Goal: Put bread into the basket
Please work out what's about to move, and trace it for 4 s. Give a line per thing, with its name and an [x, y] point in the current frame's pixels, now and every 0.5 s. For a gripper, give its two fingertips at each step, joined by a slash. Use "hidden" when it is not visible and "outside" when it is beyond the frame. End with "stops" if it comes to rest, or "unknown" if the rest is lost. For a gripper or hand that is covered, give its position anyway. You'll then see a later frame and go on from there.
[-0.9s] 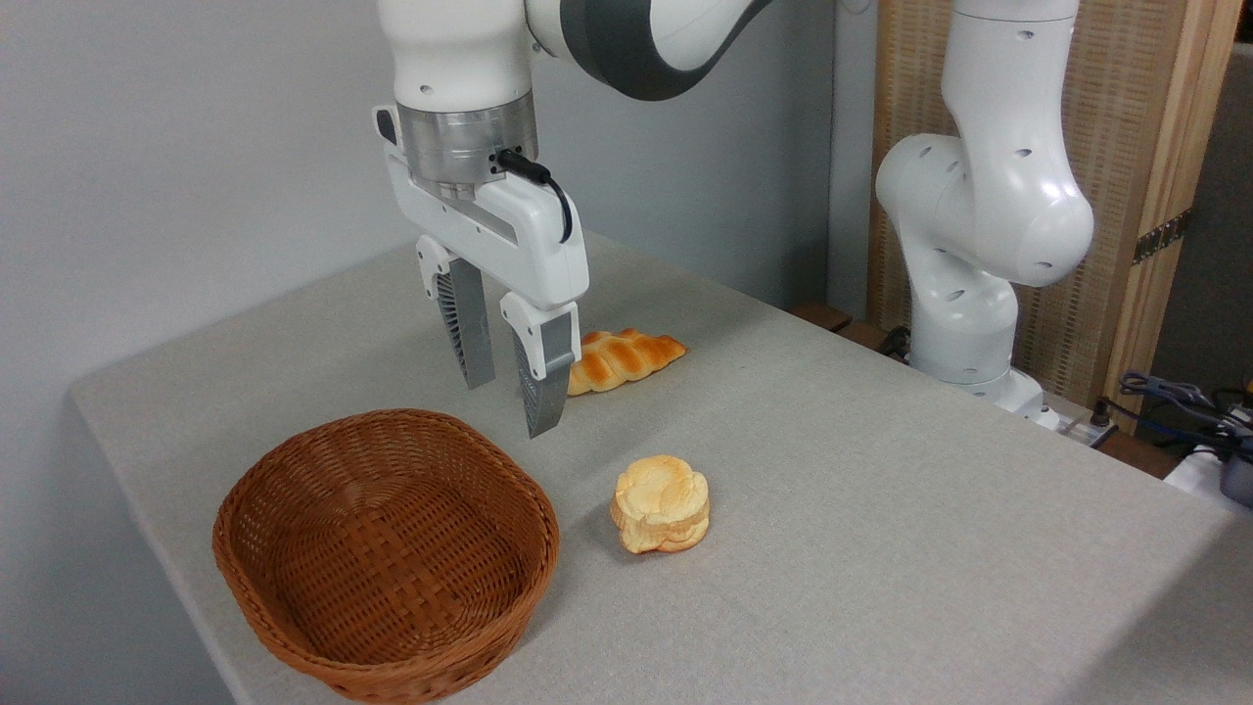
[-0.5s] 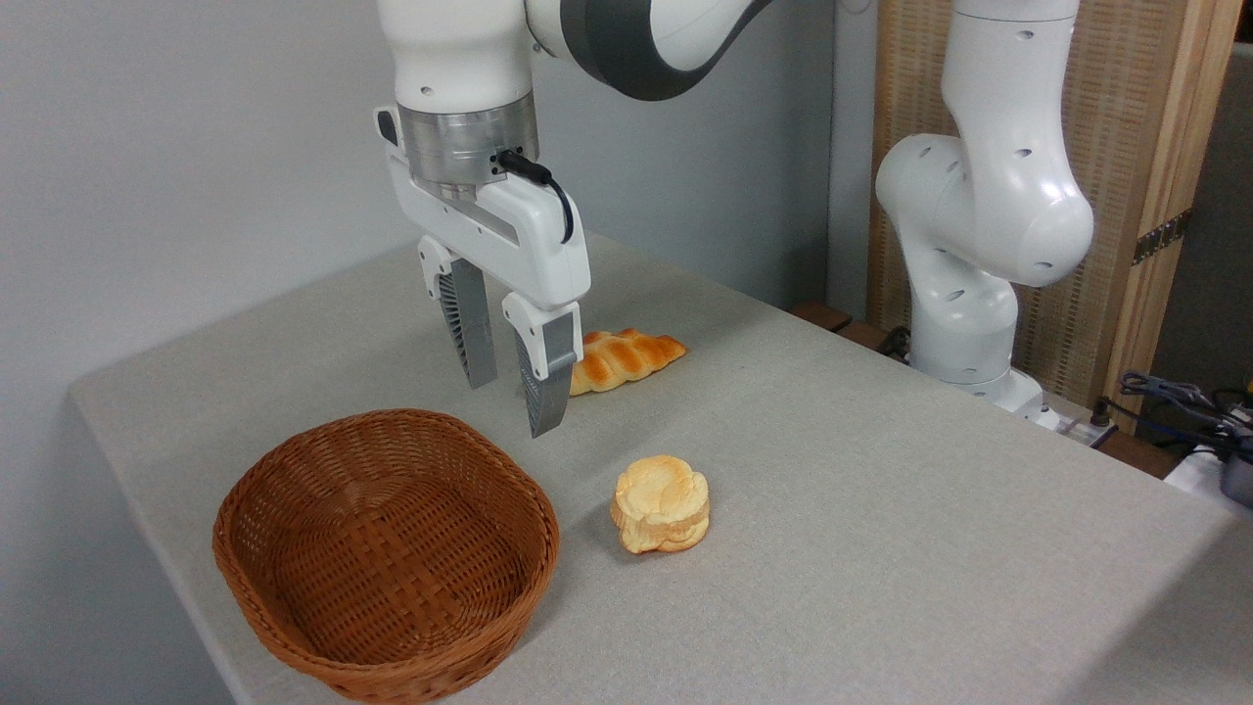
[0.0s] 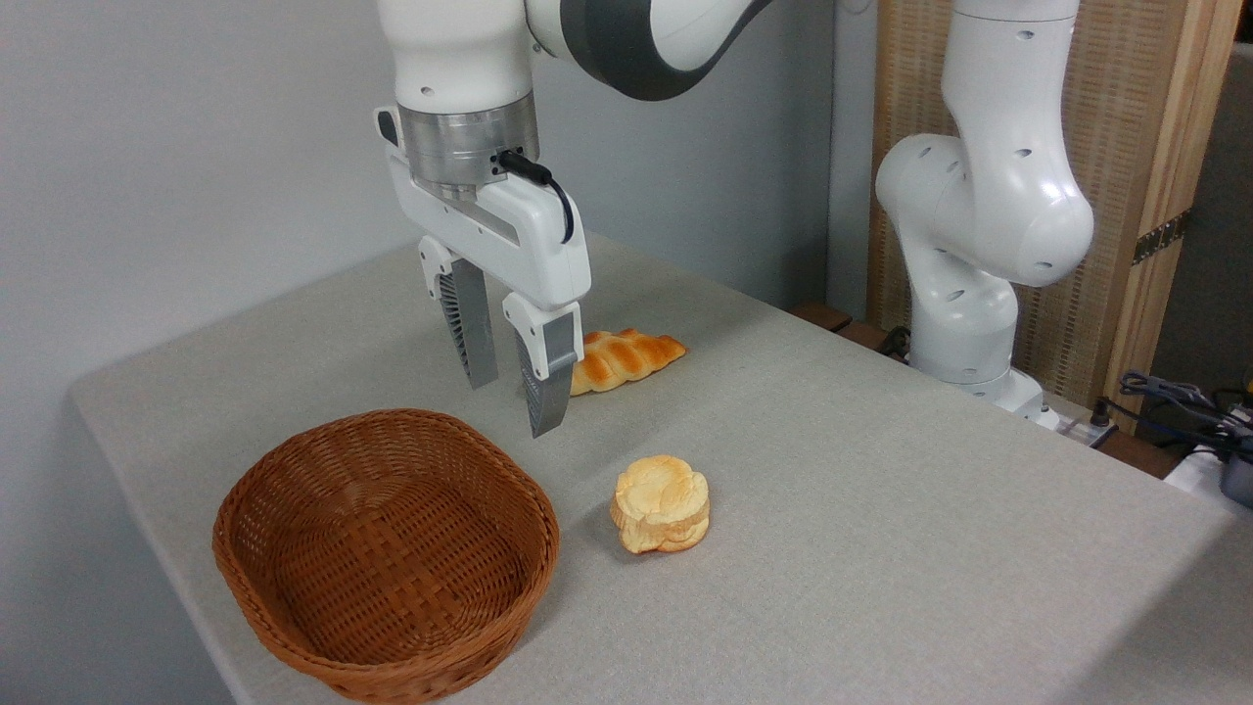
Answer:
round bread bun: [660, 505] [660, 505] [660, 505] [660, 505] [658, 505] [659, 508] [606, 477] [496, 476] [374, 510]
robot gripper: [484, 384]/[546, 431] [497, 384]/[560, 431] [603, 439]/[662, 486] [640, 474]/[697, 519] [645, 481]/[701, 525] [652, 489]/[694, 521] [602, 461]/[635, 486] [532, 441]/[571, 474] [477, 441]/[524, 488]

